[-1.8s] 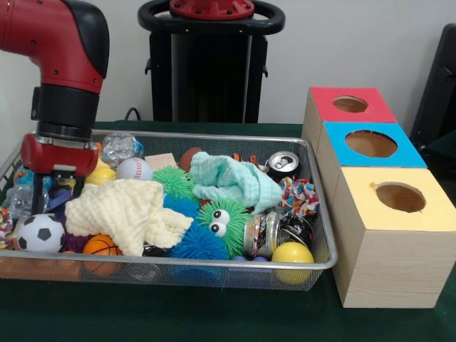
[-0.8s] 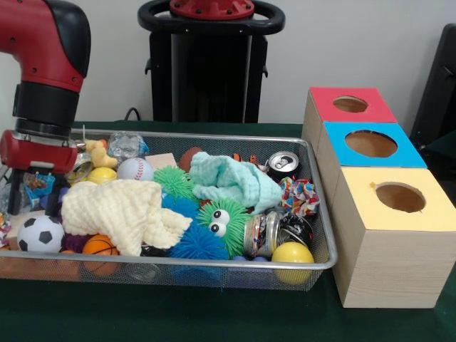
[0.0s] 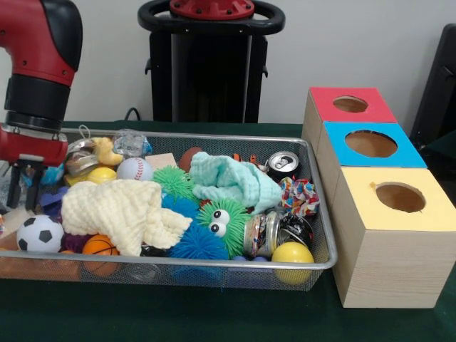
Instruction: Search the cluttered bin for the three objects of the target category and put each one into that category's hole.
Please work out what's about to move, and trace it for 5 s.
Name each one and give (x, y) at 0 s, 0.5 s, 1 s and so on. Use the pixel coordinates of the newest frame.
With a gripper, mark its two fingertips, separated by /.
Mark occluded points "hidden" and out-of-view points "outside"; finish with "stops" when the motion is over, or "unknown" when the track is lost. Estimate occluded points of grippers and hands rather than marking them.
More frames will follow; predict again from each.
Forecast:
crushed plastic bottle with blue label: (6, 188) (12, 189) (13, 189) (13, 188) (14, 189) (14, 189) (14, 189) (14, 189) (16, 188) (19, 181) (22, 178)
gripper: (32, 212)/(13, 212) (8, 206)/(8, 206) (3, 203)/(3, 203) outside outside (29, 178)/outside (32, 181)/(0, 178) (41, 191)/(12, 189) (44, 185)/(16, 183) (43, 169)/(15, 167) (30, 161)/(2, 159)

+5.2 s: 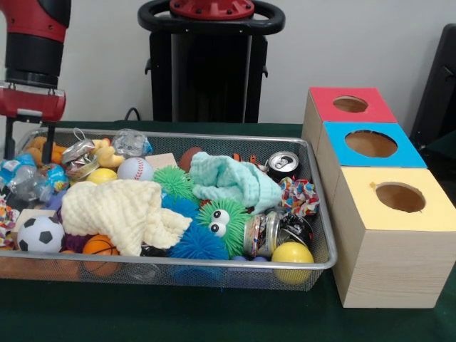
crushed plastic bottle with blue label: (24, 180) (47, 179) (56, 178) (48, 177) (18, 152) (12, 124) (73, 105) (211, 85) (343, 48) (372, 45) (321, 93)
gripper: (35, 162)/(7, 160) (64, 172)/(62, 172) (69, 173)/(69, 173) (54, 169)/(54, 169) (19, 149)/(19, 149) (2, 101)/(2, 101) (42, 87)/(42, 87) (197, 73)/(197, 73) (337, 34)/(337, 34) (381, 13)/(381, 13) (365, 35)/(365, 35)

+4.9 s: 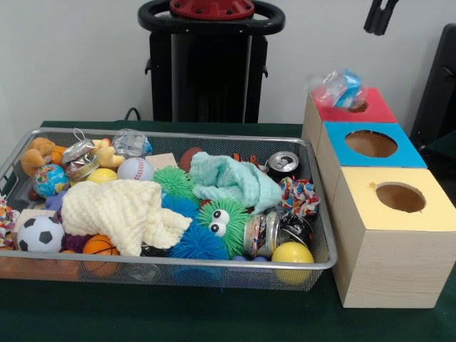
crushed plastic bottle with blue label: (338, 90) (253, 105) (194, 115) (192, 115) (192, 115) (192, 115) (192, 115) hidden (192, 115) stops
gripper: (371, 30)/(371, 30) (342, 55)/(342, 55) (321, 67)/(321, 67) (229, 68)/(229, 68) (77, 146)/(77, 146) (94, 214)/(94, 214) (167, 213)/(167, 213) (253, 175)/(253, 175) (287, 94)/(287, 94) (243, 64)/(243, 64) (241, 65)/(238, 64)

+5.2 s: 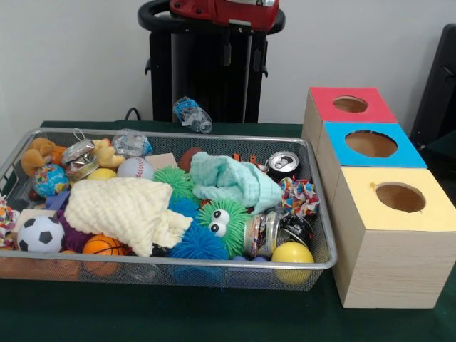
gripper: (249, 66)/(230, 63) (248, 68)/(224, 65) (237, 91)/(215, 90) (222, 119)/(203, 121) (207, 122)/(188, 123) (193, 121)/(174, 122) (203, 123)/(187, 125) (207, 122)/(190, 123) (207, 122)/(189, 122) (207, 122)/(189, 121) (207, 121)/(190, 118)

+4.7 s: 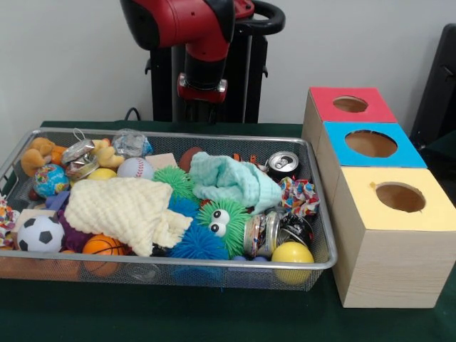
gripper: (206, 122)/(189, 120) (208, 121)/(191, 116) (208, 120)/(192, 114) (209, 120)/(192, 114) (209, 120)/(193, 113) (215, 119)/(198, 113) (238, 104)/(219, 100) (247, 93)/(226, 90) (243, 94)/(222, 92) (242, 106)/(220, 104) (238, 114)/(214, 113)

